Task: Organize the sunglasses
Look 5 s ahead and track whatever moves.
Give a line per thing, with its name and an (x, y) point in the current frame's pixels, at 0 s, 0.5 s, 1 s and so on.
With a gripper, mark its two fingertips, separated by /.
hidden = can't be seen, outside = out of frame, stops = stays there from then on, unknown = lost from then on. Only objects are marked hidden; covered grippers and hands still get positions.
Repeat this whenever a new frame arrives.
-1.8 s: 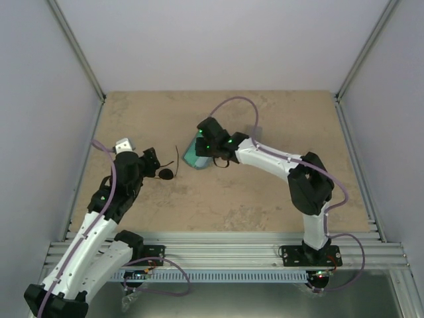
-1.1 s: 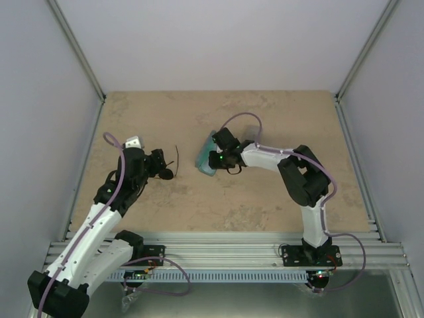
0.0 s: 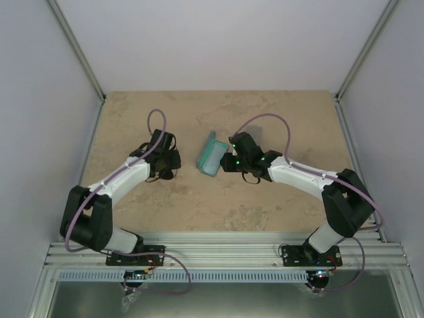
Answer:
dark round sunglasses: (161, 170) (161, 170) (161, 170) (163, 159) (171, 131) (178, 130) (182, 132) (183, 137) (182, 138) (182, 139) (185, 133)
robot's left gripper: (170, 162)/(178, 160) (175, 167)/(183, 167) (177, 169)/(180, 169) (177, 166)/(177, 166) (185, 128)/(185, 128) (193, 142)/(193, 142) (192, 159)/(192, 159) (191, 164)/(191, 164) (190, 166)/(190, 166) (190, 164)/(190, 170) (175, 138)/(187, 172)
robot's right gripper: (221, 162)/(227, 162) (230, 166)/(236, 166) (230, 163)/(236, 163) (230, 160)/(237, 160) (216, 153)/(225, 152) (196, 144)/(198, 142) (192, 143)/(192, 141) (193, 140)/(192, 139) (187, 143)/(187, 142) (189, 140)/(189, 140) (194, 132)/(194, 132)

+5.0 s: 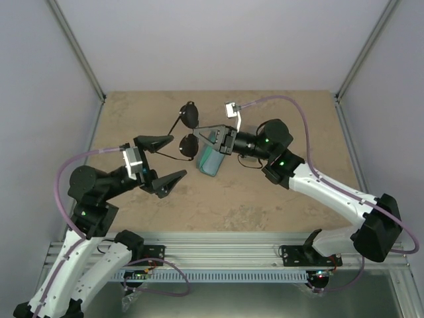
dark round sunglasses: (185, 132) (192, 124) (194, 125) (192, 138) (195, 141) (219, 126) (231, 136) (227, 153) (226, 153) (225, 155) (222, 157)
robot's left gripper: (173, 137)/(186, 170) (163, 140)/(180, 170) (168, 142)/(182, 171) (170, 127)/(188, 149) (179, 126)/(195, 147) (172, 123)/(192, 136) (187, 141)/(206, 140) (195, 147)/(213, 145) (202, 154)/(218, 151) stops
robot's right gripper: (195, 131)/(195, 131) (201, 123)/(201, 123) (202, 125)/(203, 125) (199, 138)/(199, 138) (198, 147)/(198, 146) (224, 126)/(224, 126) (233, 139)/(233, 139) (229, 155)/(230, 155) (228, 152)/(228, 152) (226, 156)/(227, 157) (221, 155)/(226, 158)

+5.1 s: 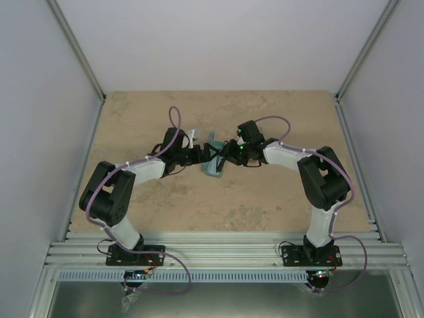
robot's left gripper: (204, 155)/(219, 152) (203, 154)/(218, 151) (204, 154)/(218, 151) (206, 151)/(214, 149) (206, 150)/(214, 149) (190, 143)/(205, 141) (200, 152)/(207, 151) (209, 155)/(215, 154) (213, 161)/(221, 158) (183, 151)/(203, 146) (164, 156)/(185, 147)
robot's right gripper: (220, 154)/(225, 158) (214, 152)/(220, 156) (215, 152)/(221, 155) (228, 153)/(234, 155) (229, 161)/(234, 163) (229, 162)/(234, 163) (227, 161)/(231, 163) (225, 161)/(229, 162) (229, 161)/(234, 162) (213, 156)/(230, 155) (205, 167)/(226, 164)

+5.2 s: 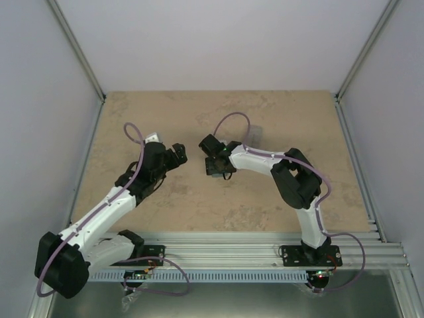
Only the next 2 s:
teal glasses case: (217, 158) (231, 146) (227, 139) stops
robot's left gripper: (163, 155)/(184, 146) (162, 152)/(183, 145) (163, 151)/(185, 144) (145, 142)/(169, 138) (104, 140)/(133, 137)
robot's right gripper: (211, 168)/(227, 167) (223, 154)/(239, 155) (218, 147)/(236, 149) (232, 132)/(257, 134) (299, 131)/(326, 136)

